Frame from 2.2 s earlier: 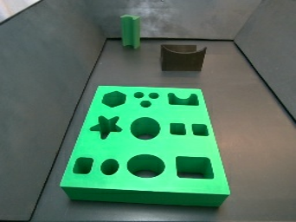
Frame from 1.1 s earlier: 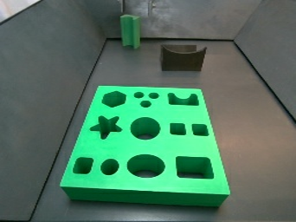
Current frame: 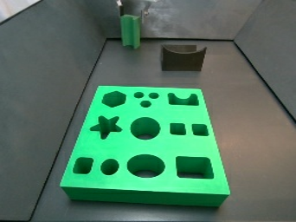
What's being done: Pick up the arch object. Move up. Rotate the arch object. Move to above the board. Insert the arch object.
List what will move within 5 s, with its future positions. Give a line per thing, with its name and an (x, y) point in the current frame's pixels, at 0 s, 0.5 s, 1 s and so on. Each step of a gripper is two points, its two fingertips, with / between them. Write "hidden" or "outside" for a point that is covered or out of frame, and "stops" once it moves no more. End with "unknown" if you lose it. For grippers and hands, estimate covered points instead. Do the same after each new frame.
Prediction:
green arch block: (130, 32) (131, 31) (133, 30) (133, 24) (133, 18) (133, 13) (131, 7) (130, 4) (129, 4) stops
gripper: (143, 23)/(124, 19) (138, 28)/(127, 26) (139, 26)/(130, 25) (139, 26)/(130, 24) (140, 17)/(131, 15) (140, 6)/(130, 5) outside outside outside outside outside

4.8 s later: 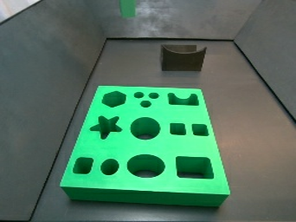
green arch block: (128, 4) (128, 4) (128, 4) (128, 4) (129, 4) (129, 4) (127, 6) (128, 20) (129, 34) (130, 47) (130, 50)
gripper: outside outside outside outside outside outside outside (122, 16)/(136, 16) (124, 37)/(137, 37) (125, 47)/(138, 47) (118, 46)/(145, 47)

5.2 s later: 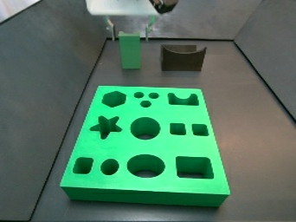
gripper: (118, 42)/(146, 42) (115, 24)/(145, 23) (116, 27)/(144, 23) (118, 29)/(141, 22) (122, 30)/(137, 21) (127, 31)/(133, 21) (133, 31)/(128, 21) (138, 30)/(123, 21) (142, 29)/(119, 23) (144, 27)/(116, 24) (145, 26)/(115, 25)

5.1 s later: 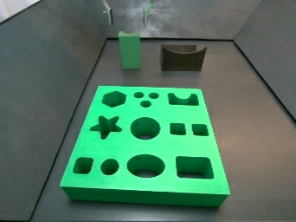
green arch block: (130, 50) (130, 49) (129, 46) (128, 29) (127, 12) (127, 4) hidden hidden hidden hidden (159, 11)
gripper: (144, 27)/(115, 26) (144, 41)/(116, 41) (137, 48)/(124, 47) (136, 29)/(123, 28) (136, 5)/(122, 4) outside outside outside outside outside outside

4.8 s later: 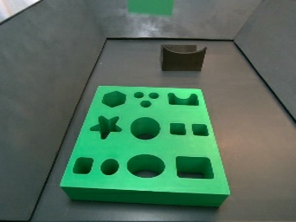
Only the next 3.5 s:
green arch block: (151, 3) (169, 28) (182, 62) (186, 74) (187, 77) (188, 78) (189, 77) (186, 82)
gripper: outside (182, 23)/(159, 20) (192, 61)/(171, 60) (198, 76)/(178, 75) (196, 79)/(176, 78) (201, 79)/(181, 78) (197, 77)/(178, 76) (196, 80)/(176, 80)

